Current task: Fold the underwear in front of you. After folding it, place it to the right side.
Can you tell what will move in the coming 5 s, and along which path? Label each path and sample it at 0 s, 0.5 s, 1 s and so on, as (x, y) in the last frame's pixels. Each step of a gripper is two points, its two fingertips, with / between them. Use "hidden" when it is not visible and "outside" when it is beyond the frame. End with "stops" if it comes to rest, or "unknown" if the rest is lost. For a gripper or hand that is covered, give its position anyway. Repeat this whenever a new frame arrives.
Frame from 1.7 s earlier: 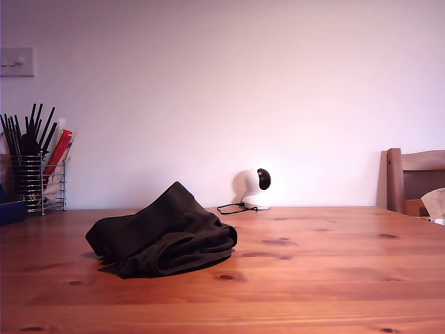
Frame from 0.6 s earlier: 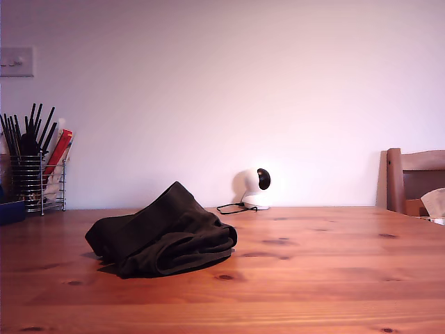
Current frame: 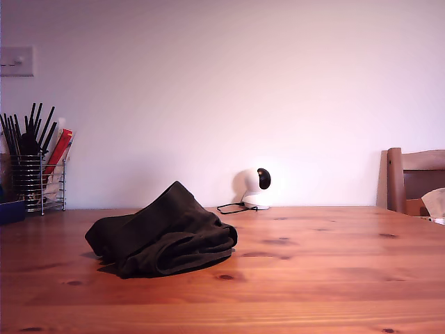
black underwear: (164, 235) (164, 235) (164, 235) (164, 235) (164, 235) (168, 235) (172, 235) (180, 238) (203, 245) (210, 246) (207, 245)
robot's left gripper: outside outside (30, 70)/(30, 69) (88, 117)/(92, 113) (93, 189)/(101, 189) (100, 242)/(104, 245) (148, 208)/(148, 208) (164, 210)/(164, 209) (225, 253)/(225, 253) (207, 244)/(208, 244) (189, 243)/(190, 243)
robot's right gripper: outside (444, 1)/(444, 3) (365, 54)/(365, 56) (281, 55)/(281, 56) (259, 118)/(260, 119) (259, 116)/(260, 117) (236, 157)/(245, 167) (227, 187)/(243, 199) (249, 216)/(268, 227) (223, 242)/(243, 253) (220, 242)/(241, 251)

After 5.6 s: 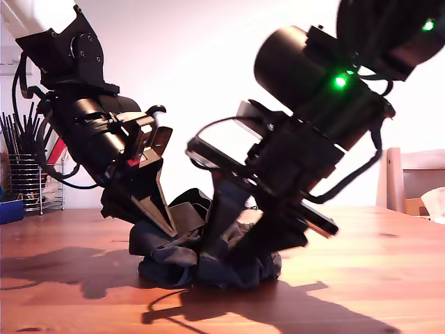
black underwear: (203, 244) (201, 244) (199, 244) (197, 244) (193, 247) (190, 250) (198, 250) (206, 249) (206, 250) (202, 251) (199, 253)
robot's left gripper: (174, 239)/(174, 239) (164, 239)/(165, 239) (156, 240)/(156, 239) (157, 239)/(157, 239) (153, 240)/(154, 240) (145, 251)/(145, 250) (133, 260)/(134, 260) (110, 270)/(110, 270) (96, 275)/(97, 275) stops
robot's right gripper: (202, 255)/(225, 266) (183, 224)/(205, 235) (180, 262)/(206, 267) (206, 260)/(232, 261) (190, 275)/(219, 277) (203, 285)/(205, 285) (269, 275)/(270, 275) (302, 239)/(302, 239) (301, 228)/(303, 227) (290, 244)/(307, 242) (270, 250)/(285, 241)

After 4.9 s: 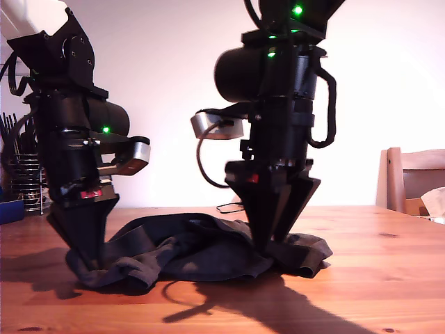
black underwear: (199, 253) (199, 252) (202, 250) (204, 249) (209, 248) (213, 247) (213, 247) (213, 247) (214, 247) (215, 247) (213, 244)
robot's left gripper: (100, 274)/(100, 274) (100, 274)/(100, 274) (112, 269)/(112, 269) (116, 268)/(116, 268) (122, 266)/(122, 266) (127, 263)/(127, 263) stops
robot's right gripper: (265, 252)/(280, 244) (294, 253)/(308, 241) (260, 257)/(282, 254) (260, 225)/(276, 210) (274, 247)/(289, 226) (300, 262)/(312, 241) (289, 284)/(299, 260) (289, 278)/(297, 254) (304, 274)/(307, 263) (310, 269)/(310, 268) (299, 244)/(300, 243)

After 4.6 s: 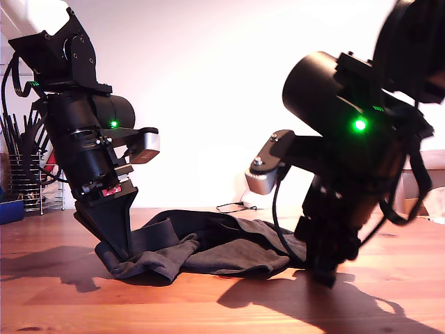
black underwear: (215, 246) (212, 243) (216, 220) (222, 196) (228, 172) (205, 166) (162, 171) (136, 179) (147, 181) (167, 171) (176, 156)
robot's left gripper: (131, 261)/(131, 261) (126, 261)/(126, 261) (135, 199)/(135, 199) (148, 151)/(148, 151) (152, 130)/(152, 130) (156, 92)/(156, 92) (146, 86)/(146, 86) (146, 97)/(146, 97) (174, 98)/(174, 98) (182, 62)/(182, 62) (196, 63)/(196, 63)
robot's right gripper: (312, 268)/(313, 267) (297, 236)/(297, 236) (294, 184)/(295, 183) (302, 144)/(303, 143) (311, 96)/(312, 96) (316, 86)/(317, 85) (326, 73)/(326, 72) (303, 102)/(304, 102) (237, 137)/(244, 136) (198, 146)/(218, 152) (199, 154)/(220, 159)

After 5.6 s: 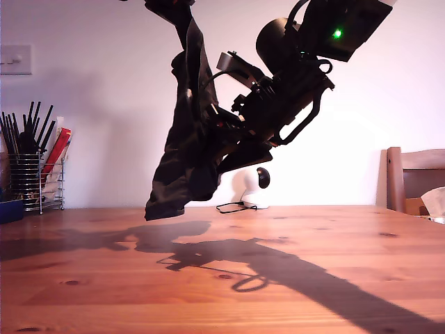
black underwear: (186, 139) (186, 141) (187, 143) (188, 149) (196, 164) (211, 165) (218, 146) (225, 146) (229, 156) (209, 166) (224, 152)
robot's left gripper: (195, 32)/(195, 32) (194, 33)/(194, 33) (193, 36)/(194, 36) (178, 44)/(179, 45) (166, 56)/(166, 56) (179, 84)/(180, 84) (176, 69)/(176, 69) (173, 70)/(173, 70) (165, 105)/(165, 105) (145, 124)/(146, 124) (161, 103)/(161, 103)
robot's right gripper: (195, 169)/(215, 173) (178, 161)/(199, 167) (187, 180)/(190, 181) (202, 189)/(203, 189) (241, 173)/(241, 173) (271, 153)/(271, 152) (278, 127)/(279, 126) (287, 119)/(288, 118) (289, 138)/(290, 137) (267, 144)/(267, 143) (285, 115)/(285, 114)

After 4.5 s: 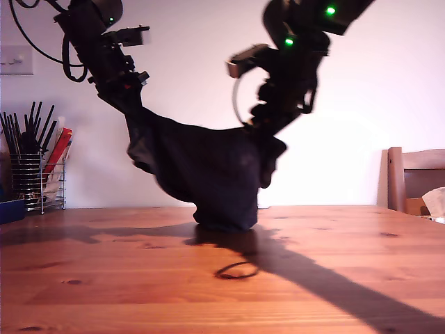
black underwear: (209, 166) (224, 152) (229, 167) (222, 188) (220, 215) (221, 226) (221, 230) (224, 228) (227, 224) (225, 242) (237, 256)
robot's left gripper: (145, 124)/(146, 124) (161, 103)/(161, 103) (166, 118)/(166, 118) (154, 138)/(154, 138) (142, 204)/(142, 203) (130, 231)/(130, 231) (113, 208)/(113, 208) (99, 237)/(100, 237) (109, 207)/(109, 207) (122, 174)/(123, 174) (126, 241)/(126, 241)
robot's right gripper: (267, 144)/(267, 143) (285, 115)/(285, 114) (291, 137)/(292, 137) (294, 181)/(295, 181) (297, 191)/(298, 191) (302, 232)/(302, 231) (315, 206)/(315, 206) (346, 276)/(347, 275) (351, 275)/(352, 274) (347, 277)/(348, 277) (371, 283)/(372, 282)

